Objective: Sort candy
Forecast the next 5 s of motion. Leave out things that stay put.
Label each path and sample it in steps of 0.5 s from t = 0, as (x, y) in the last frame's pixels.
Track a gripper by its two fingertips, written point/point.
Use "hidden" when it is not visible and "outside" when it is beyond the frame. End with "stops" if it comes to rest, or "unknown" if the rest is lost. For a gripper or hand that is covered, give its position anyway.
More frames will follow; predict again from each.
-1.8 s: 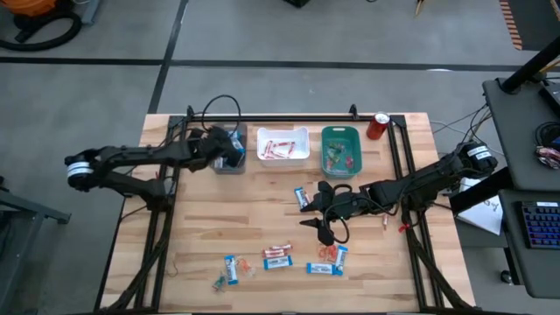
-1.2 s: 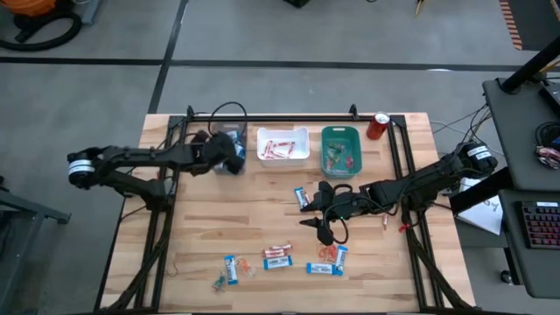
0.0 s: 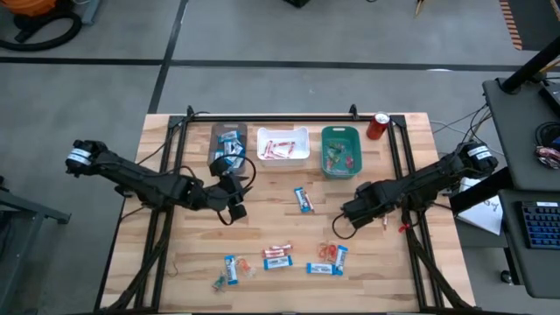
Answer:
pink candy roll: (385, 221) (385, 221) hidden hidden hidden (304, 195) (300, 183) (293, 164) (293, 143) (293, 138) (289, 144)
robot's left gripper: (249, 178)/(252, 186) (249, 178)/(252, 186) (249, 178)/(252, 185) (249, 178)/(252, 185) (252, 179)/(255, 186) (253, 181)/(257, 188) (266, 211)/(268, 219) (269, 217)/(271, 226) (254, 222)/(256, 230) (251, 215)/(254, 223) (251, 215)/(254, 223)
robot's right gripper: (371, 216)/(380, 211) (382, 224)/(392, 220) (382, 226)/(391, 222) (382, 225)/(383, 225) (366, 224)/(366, 224) (313, 213)/(313, 213) (293, 203)/(293, 203) (286, 187)/(286, 186) (292, 139)/(292, 138) (291, 142)/(292, 141) (283, 149)/(289, 142)

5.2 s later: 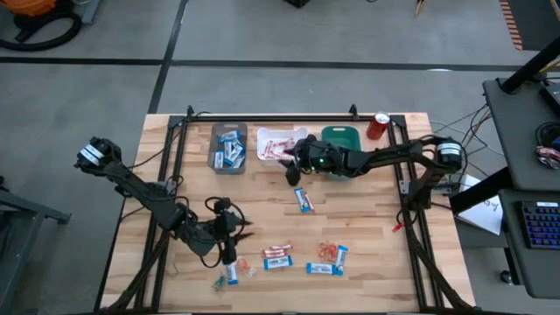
orange candy in clear wrapper: (245, 266) (245, 266) (245, 266) (245, 266) (245, 266) (244, 263) (251, 234) (260, 220) (263, 218) (265, 217) (271, 211)
robot's left gripper: (252, 225)/(253, 233) (247, 250)/(245, 260) (246, 252)/(244, 267) (248, 259)/(244, 273) (247, 261)/(244, 272) (244, 265)/(244, 266) (253, 235)/(253, 236) (263, 217)/(263, 218) (269, 216)/(270, 217) (270, 216)/(270, 217) (268, 212)/(269, 221)
robot's right gripper: (278, 159)/(283, 152) (287, 191)/(289, 181) (298, 211)/(299, 202) (313, 227)/(314, 217) (313, 227)/(315, 216) (309, 218)/(312, 207) (287, 223)/(286, 210) (270, 223)/(269, 210) (269, 221)/(269, 210) (269, 216)/(269, 215) (272, 208)/(272, 208)

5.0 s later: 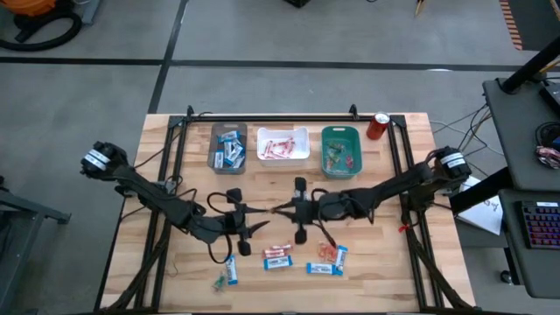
orange candy in clear wrapper: (271, 211) hidden hidden hidden (337, 153) stops
blue and white candy bar: (231, 270) (231, 270) (231, 270) (231, 270) (231, 270) hidden (231, 270) (231, 270) (233, 267) (237, 263) (236, 243)
robot's left gripper: (268, 212)/(269, 221) (260, 208)/(262, 217) (260, 209)/(262, 218) (245, 231)/(245, 240) (230, 254)/(227, 262) (233, 259)/(226, 273) (235, 256)/(226, 268) (236, 256)/(227, 267) (235, 258)/(230, 264) (234, 258)/(233, 260) (230, 248)/(230, 248)
robot's right gripper: (272, 208)/(272, 208) (332, 145)/(332, 145) (338, 144)/(341, 142) (318, 150)/(321, 147) (313, 173)/(316, 169) (312, 178)/(315, 174) (312, 184)/(315, 180) (312, 185)/(315, 181) (310, 186)/(313, 182) (306, 187)/(309, 183) (307, 192)/(310, 188)

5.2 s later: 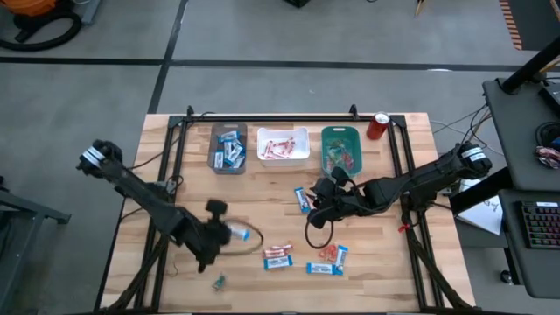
blue and white candy bar: (235, 231) (224, 151) (227, 146) (226, 154) stops
robot's left gripper: (229, 231)/(229, 231) (216, 154)/(216, 154) (219, 143)/(219, 143) (236, 164)/(236, 164) (238, 186)/(238, 186) (240, 188)/(240, 188) (240, 188)/(240, 188) (240, 189)/(240, 189) (240, 189)/(240, 189) (244, 191)/(244, 191) (249, 191)/(249, 191)
robot's right gripper: (307, 194)/(310, 190) (307, 194)/(310, 190) (308, 194)/(311, 190) (308, 198)/(310, 193) (309, 229)/(310, 225) (336, 243)/(338, 240) (334, 252)/(337, 249) (328, 255)/(336, 249) (328, 251)/(330, 249) (329, 241)/(329, 241) (321, 186)/(321, 186)

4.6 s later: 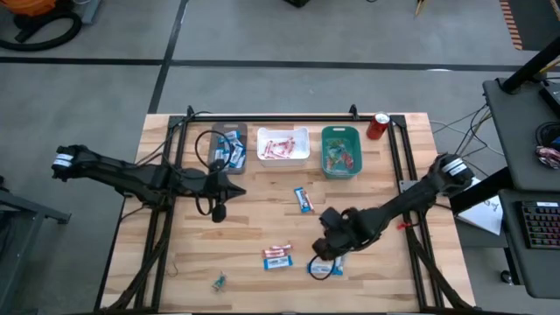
pink candy roll: (281, 248) (281, 248) (281, 248) (281, 248) (281, 248) (281, 248) (281, 248) (281, 247) (282, 243) (283, 237) (282, 227)
robot's left gripper: (245, 192)/(245, 192) (249, 191)/(249, 191) (249, 177)/(249, 177) (249, 177)/(249, 177) (263, 206)/(263, 206) (275, 233)/(274, 236) (279, 236)/(278, 246) (280, 239)/(279, 248) (278, 236)/(278, 243) (278, 238)/(278, 239) (276, 224)/(276, 226)
robot's right gripper: (328, 235)/(328, 234) (323, 175)/(323, 175) (350, 133)/(350, 133) (344, 135)/(349, 133) (326, 148)/(329, 145) (315, 175)/(318, 171) (316, 183)/(319, 180) stops

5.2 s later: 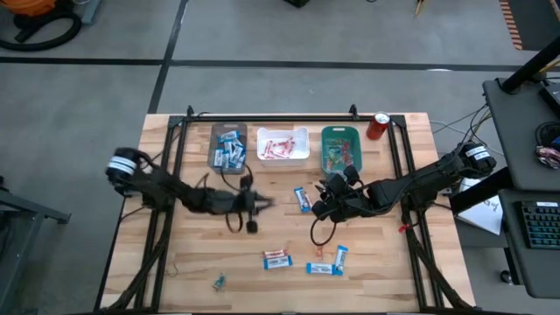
pink candy roll: (278, 202) (277, 151) stops
blue and white candy bar: (302, 199) (302, 199) (302, 199) (302, 199) (302, 199) (302, 199) (302, 199) hidden (300, 199) (297, 202) (283, 216)
robot's left gripper: (275, 202)/(275, 203) (270, 154)/(271, 155) (271, 147)/(272, 149) (272, 151)/(275, 156) (277, 172)/(279, 177) (260, 187)/(261, 192) (248, 190)/(248, 195) (248, 191)/(248, 196) (250, 192)/(250, 197) (255, 196)/(255, 200) (261, 209)/(260, 216)
robot's right gripper: (316, 186)/(319, 182) (316, 185)/(319, 181) (316, 185)/(319, 181) (316, 185)/(319, 182) (315, 188)/(318, 185) (304, 196)/(307, 193) (296, 199)/(299, 196) (297, 203)/(304, 198) (298, 204)/(305, 199) (297, 203)/(298, 202) (283, 221)/(283, 220)

